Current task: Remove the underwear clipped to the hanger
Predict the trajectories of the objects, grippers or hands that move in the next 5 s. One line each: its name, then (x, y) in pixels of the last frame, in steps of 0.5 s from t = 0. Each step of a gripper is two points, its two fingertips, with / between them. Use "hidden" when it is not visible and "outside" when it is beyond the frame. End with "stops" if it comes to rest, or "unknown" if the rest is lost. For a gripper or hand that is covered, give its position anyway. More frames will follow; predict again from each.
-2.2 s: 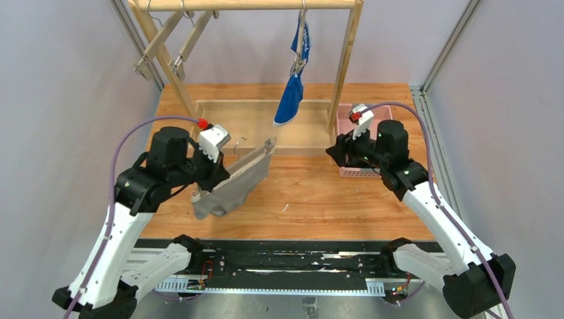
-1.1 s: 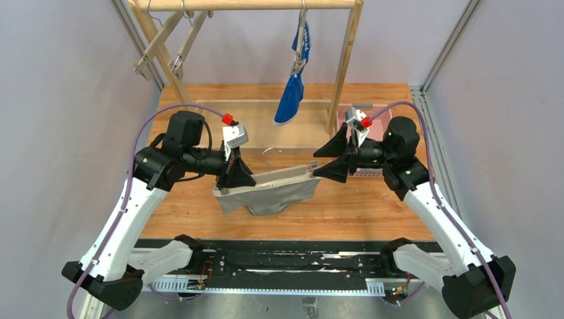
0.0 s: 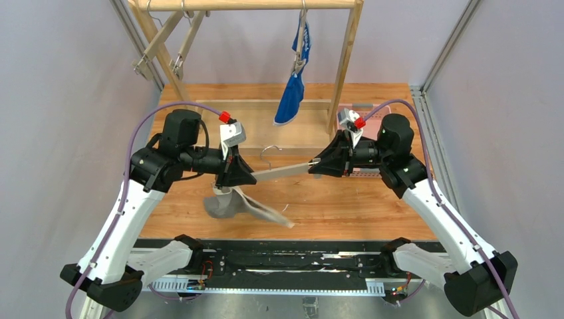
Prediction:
grey underwear: (241, 206) (254, 210) (236, 193) (277, 189) (264, 184) (267, 188) (269, 184) (271, 184) (271, 185) (269, 181) (277, 188)
wooden clip hanger: (269, 173) (271, 166) (278, 140) (290, 122) (293, 122) (293, 121) (293, 119) (293, 116) (293, 117) (292, 120) (298, 119)
robot's left gripper: (257, 179)/(257, 180) (256, 175)/(256, 176) (263, 150)/(264, 150) (275, 136)/(275, 137) (277, 136)/(277, 137) (276, 135)/(277, 136) (277, 134)/(277, 134) (277, 132)/(277, 132) (277, 132)/(277, 133) (274, 129)/(277, 141) (258, 132)/(266, 148)
robot's right gripper: (309, 168)/(309, 164) (315, 167)/(321, 146) (320, 158)/(331, 144) (318, 139)/(325, 126) (309, 130)/(314, 116) (295, 125)/(298, 106) (290, 122)/(292, 104) (288, 114)/(288, 111) (287, 115)/(287, 112) (285, 118)/(285, 116) (291, 119)/(291, 116)

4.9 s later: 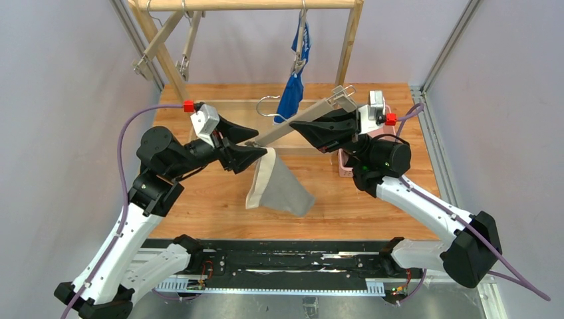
grey underwear: (278, 187) (276, 200) stops
wooden clip hanger: (298, 119) (298, 119) (298, 119) (298, 119) (297, 118) (295, 120) (294, 122) (277, 120) (245, 116) (219, 127) (229, 96)
robot's left gripper: (258, 131)/(267, 148) (266, 141)/(268, 148) (270, 127)/(273, 141) (277, 134)/(277, 137) (278, 136)/(278, 139) (277, 140)/(278, 145) (278, 145)/(278, 146) (275, 143)/(275, 144) (231, 142)/(232, 143) (213, 148)/(214, 148) (223, 108)/(224, 108)
robot's right gripper: (292, 119)/(292, 116) (292, 119)/(292, 116) (292, 119)/(292, 116) (291, 120)/(292, 117) (290, 119)/(291, 116) (289, 120)/(289, 117) (288, 122)/(288, 119) (287, 133)/(291, 104) (283, 149)/(298, 124) (282, 204)/(296, 180) (275, 221)/(285, 199)

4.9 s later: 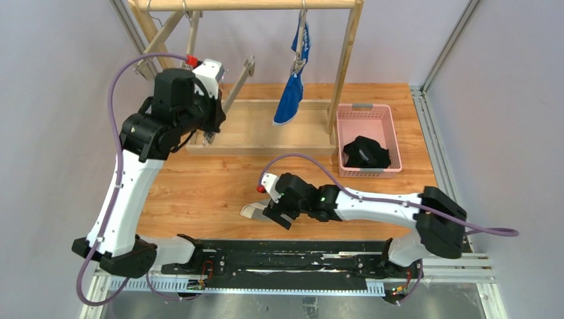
grey underwear: (278, 200) (275, 203) (296, 198) (354, 152) (368, 147) (371, 147) stops
wooden clip hanger: (229, 100) (230, 63) (229, 53) (227, 45) (222, 38) (222, 33) (221, 33) (221, 36) (220, 37) (209, 39) (207, 39)
robot's left gripper: (223, 115)/(224, 116) (225, 80)/(226, 80) (225, 73)/(226, 73) (221, 64)/(222, 64) (222, 48)/(223, 48) (223, 42)/(224, 42) (222, 49)/(232, 49) (196, 47)/(215, 48) (227, 42)/(247, 48) (265, 38)/(289, 47) (282, 36)/(304, 45)
robot's right gripper: (276, 218)/(287, 196) (284, 216)/(284, 215) (301, 185)/(302, 184) (374, 138)/(375, 138) (389, 130)/(390, 130) (393, 135)/(394, 135) (389, 140)/(395, 141) (386, 138)/(400, 139) (381, 128)/(397, 129) (371, 132)/(386, 131) (367, 135)/(381, 134)

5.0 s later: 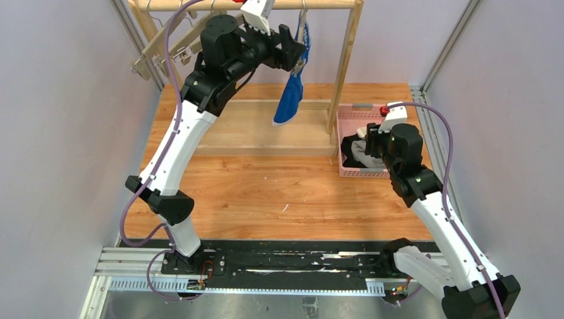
blue underwear: (293, 78) (295, 69) (298, 64) (305, 61) (298, 61) (274, 71) (261, 118) (266, 167) (283, 180) (281, 187) (244, 206)
wooden clip hanger: (207, 39) (212, 40) (215, 39) (216, 39) (214, 39) (217, 39) (221, 37) stops
wooden clip hanger: (300, 41) (300, 40) (298, 37) (299, 37) (289, 38) (273, 47) (263, 90) (262, 147) (275, 160) (278, 163) (277, 156)
robot's left gripper: (283, 37)/(305, 46) (287, 40)/(308, 49) (289, 46)/(297, 50) (293, 49)/(294, 49) (283, 44)/(284, 45) (268, 57)/(269, 57) (251, 107)/(252, 108) (247, 163)/(248, 164) (257, 176)/(257, 177) stops
robot's right gripper: (367, 136)/(381, 134) (362, 139)/(375, 137) (360, 140)/(374, 137) (359, 141)/(372, 138) (359, 142)/(372, 139) (359, 142)/(372, 139) (351, 140)/(368, 136) (322, 146)/(338, 125) (318, 158)/(324, 132) (317, 149)/(318, 144) (318, 152)/(325, 126)

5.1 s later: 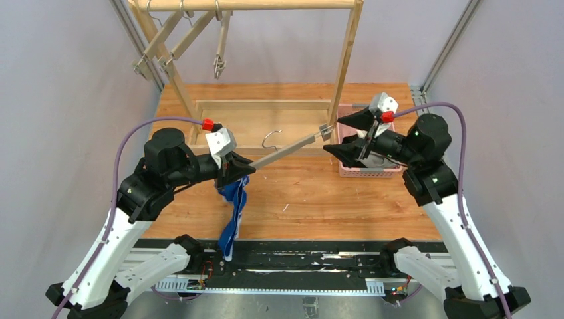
blue underwear: (234, 211) (270, 202) (270, 198) (277, 199) (276, 194) (278, 190) (278, 189) (279, 193) (282, 201) (284, 207) (284, 207)
wooden clip hanger: (277, 154) (288, 138) (299, 128) (300, 125) (301, 122) (303, 121) (304, 121) stops
robot's left gripper: (255, 168)/(256, 168) (266, 155)/(267, 156) (277, 150)/(278, 150) (279, 148)/(279, 148) (280, 146)/(280, 147) (282, 143)/(282, 144) (278, 137)/(283, 151) (270, 142)/(278, 160) (275, 153)/(276, 156) (274, 141)/(278, 153) (281, 146)/(283, 149)
robot's right gripper: (324, 145)/(337, 120) (325, 144)/(337, 129) (322, 126)/(326, 110) (312, 125)/(312, 107) (304, 120)/(303, 107) (301, 113)/(300, 109) (299, 114)/(298, 112) (303, 117)/(302, 114) stops

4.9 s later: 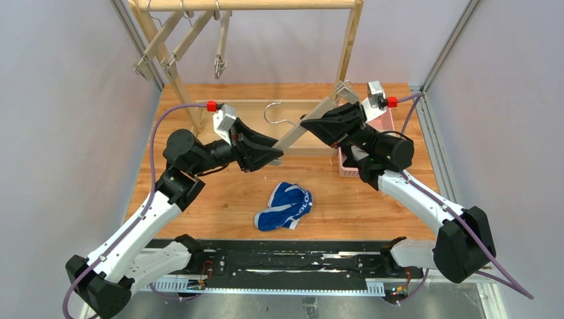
blue underwear: (284, 207) (284, 207) (284, 207) (284, 207) (284, 207) (286, 206) (309, 175) (383, 121) (380, 130) (377, 138) (375, 139)
wooden clip hanger: (223, 40) (223, 40) (223, 40) (223, 40) (223, 40) (223, 40) (219, 40) (196, 40) stops
wooden clip hanger: (308, 121) (306, 122) (281, 108) (255, 110) (260, 117) (261, 93) (263, 67) (253, 48) (249, 41) (244, 35) (244, 33)
robot's left gripper: (280, 143)/(283, 151) (282, 149)/(282, 150) (264, 137)/(264, 138) (242, 141)/(243, 141) (248, 139)/(249, 140) (250, 112)/(251, 113) (255, 90)/(256, 90) (245, 71)/(246, 71) (239, 54)/(240, 54) (242, 46)/(243, 46) (244, 49)/(245, 49)
robot's right gripper: (302, 119)/(301, 117) (301, 121)/(300, 117) (296, 142)/(300, 123) (287, 195)/(301, 176) (292, 206)/(309, 189) (301, 210)/(302, 209) (320, 167)/(322, 166) (402, 120)/(404, 120) (411, 122)/(412, 122) (399, 128)/(401, 128) (394, 129)/(396, 129)

